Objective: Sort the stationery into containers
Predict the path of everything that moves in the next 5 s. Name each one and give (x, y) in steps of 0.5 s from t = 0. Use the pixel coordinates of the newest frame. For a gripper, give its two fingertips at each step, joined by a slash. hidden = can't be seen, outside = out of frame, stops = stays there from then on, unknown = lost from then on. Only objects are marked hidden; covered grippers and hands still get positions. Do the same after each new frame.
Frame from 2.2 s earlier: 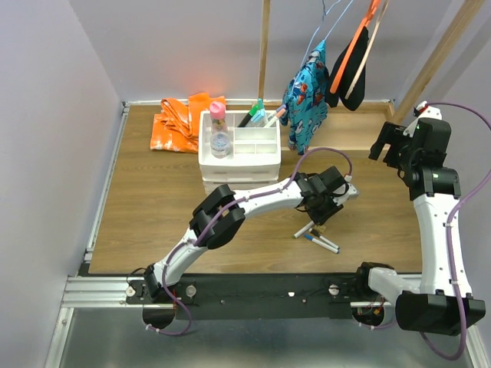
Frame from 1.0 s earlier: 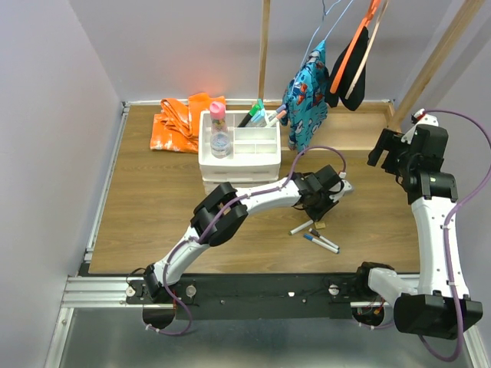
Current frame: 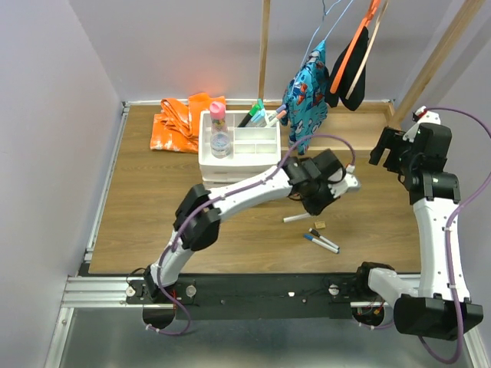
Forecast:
white marker with grey-green cap: (300, 217) (287, 146) (270, 119) (269, 115) (269, 114) (269, 114) hidden hidden (272, 114) stops
robot's left gripper: (317, 212)/(318, 213) (309, 128)/(310, 129) (282, 96)/(283, 97) (283, 97)/(284, 98) (281, 95)/(282, 96) (283, 97)/(283, 98) (278, 98)/(280, 100) (271, 92)/(279, 100) (226, 98)/(242, 113) (199, 141)/(214, 156) (162, 129)/(182, 140)
robot's right gripper: (374, 152)/(402, 159) (374, 141)/(400, 147) (375, 139)/(401, 144) (381, 140)/(407, 145) (380, 143)/(406, 149) (380, 146)/(405, 152) (377, 148)/(402, 154) (376, 148)/(401, 153) (350, 192)/(367, 182) (320, 231)/(327, 214) (313, 232)/(318, 216)

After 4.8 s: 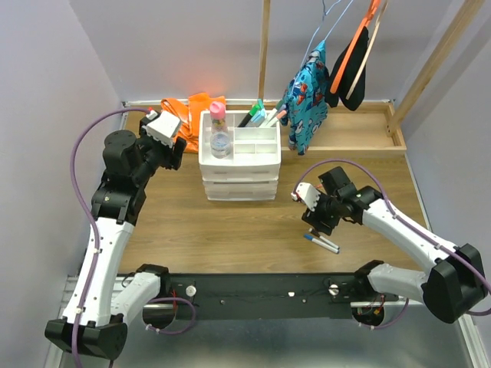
white marker with blue cap: (321, 244) (321, 244) (321, 243) (320, 242) (291, 209) (289, 220) (295, 233) (273, 196) (264, 157) (264, 101) (264, 101)
white marker with black cap: (324, 238) (324, 238) (324, 238) (325, 238) (297, 207) (295, 218) (300, 231) (278, 194) (270, 156) (269, 103) (269, 103)
robot's left gripper: (168, 131)/(187, 142) (156, 127)/(177, 138) (155, 126)/(176, 137) (155, 127)/(176, 137) (158, 124)/(179, 135) (158, 122)/(179, 132) (158, 125)/(179, 136) (162, 126)/(182, 137) stops
robot's right gripper: (316, 229)/(322, 214) (309, 238)/(313, 222) (308, 241)/(311, 227) (308, 238)/(309, 233) (265, 179)/(267, 173) (281, 220)/(282, 216) (283, 228)/(284, 223) (263, 191)/(264, 186) (258, 151)/(259, 144) (260, 90)/(265, 85) (259, 85)/(263, 82)

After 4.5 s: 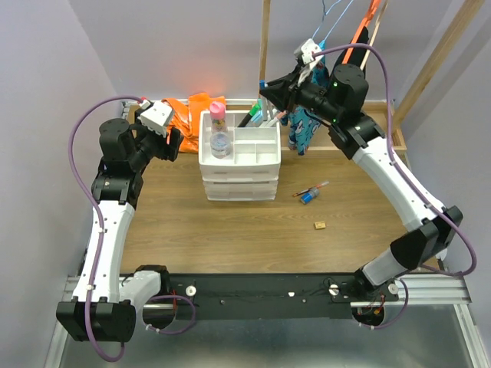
white marker with blue cap: (264, 101) (264, 101) (264, 101) (262, 105) (262, 109) (255, 113) (254, 115) (255, 122) stops
white marker with black cap: (269, 103) (269, 103) (269, 103) (267, 110) (268, 113) (269, 117) (270, 118) (272, 119) (272, 119) hidden hidden
robot's left gripper: (163, 124)/(183, 135) (163, 125)/(183, 136) (165, 125)/(184, 136) (165, 125)/(184, 136) (166, 126)/(184, 136) (166, 126)/(185, 137) (166, 127)/(184, 137) (168, 122)/(187, 133) (178, 118)/(196, 130) (217, 99)/(230, 114) (219, 100)/(233, 116)
robot's right gripper: (260, 90)/(265, 85) (259, 85)/(263, 82) (264, 88)/(268, 85) (262, 93)/(266, 90) (262, 98)/(265, 95) (266, 107)/(266, 107) (265, 111)/(269, 108) (266, 105)/(273, 99) (263, 112)/(266, 109) (256, 117)/(256, 117) (261, 120)/(261, 120)

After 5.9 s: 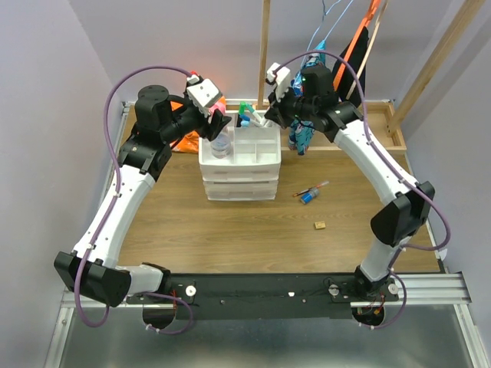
blue and grey glue stick: (309, 195) (309, 195) (309, 195) (309, 195) (309, 195) (310, 196) (310, 196) (309, 195) (308, 194) (304, 190) (299, 187)
robot's left gripper: (217, 100)/(232, 117) (211, 102)/(227, 120) (208, 114)/(223, 132) (196, 123)/(212, 141) (195, 123)/(211, 140) (197, 121)/(212, 138) (199, 119)/(215, 135) stops
robot's right gripper: (264, 116)/(264, 116) (299, 159)/(306, 155) (318, 195)/(327, 201) (319, 174)/(325, 180) (321, 179)/(325, 183) (321, 178)/(325, 182) (323, 182)/(327, 186) (322, 196)/(326, 199) (324, 183)/(327, 186) (323, 175)/(332, 185) (320, 185)/(329, 195)

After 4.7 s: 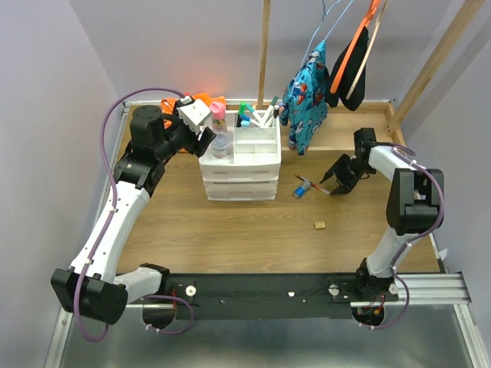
red pen: (311, 184) (311, 184) (309, 180) (307, 177) (306, 177) (307, 182) (316, 184) (328, 169) (341, 156) (328, 104) (286, 107)
blue and grey glue stick: (302, 189) (297, 186) (295, 184) (295, 184) (297, 187) (302, 198) (306, 211) (308, 217) stops
robot's left gripper: (200, 117)/(216, 133) (202, 119)/(217, 134) (203, 118)/(218, 134) (203, 118)/(218, 134) (203, 121)/(218, 136) (203, 123)/(218, 138) (200, 128)/(216, 143) (200, 128)/(216, 144) (202, 128)/(217, 145) (201, 126)/(216, 144) (192, 124)/(209, 141)
robot's right gripper: (322, 183)/(331, 193) (319, 186)/(328, 197) (318, 177)/(327, 188) (319, 176)/(327, 185) (318, 172)/(326, 181) (323, 177)/(324, 177) (333, 180)/(334, 180) (345, 152)/(345, 153) (360, 137)/(360, 137) (345, 85)/(345, 85) (286, 85)/(286, 85)

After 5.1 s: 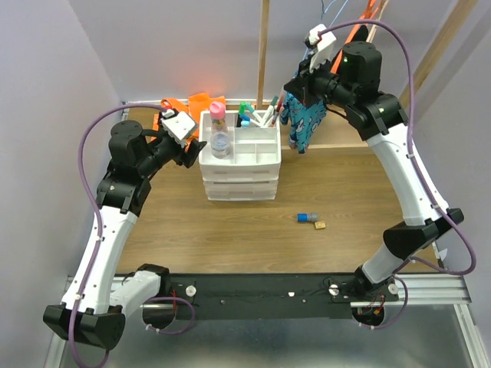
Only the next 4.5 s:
white marker with blue cap: (255, 123) (255, 123) (266, 122) (271, 121) stops
red pen: (278, 107) (274, 112) (272, 117) (275, 119) stops
blue and grey glue stick: (308, 218) (308, 218) (308, 218) (308, 218) (308, 218) (308, 218) (308, 218) (308, 218) (302, 206) (291, 187)
robot's right gripper: (285, 85)/(286, 85) (279, 87)/(279, 87) (272, 104)/(272, 104) (292, 118)/(302, 109) (308, 202)/(312, 187) (306, 219)/(306, 204) (297, 220)/(296, 205) (297, 223)/(296, 209) (298, 221)/(297, 215) (279, 189)/(280, 182)

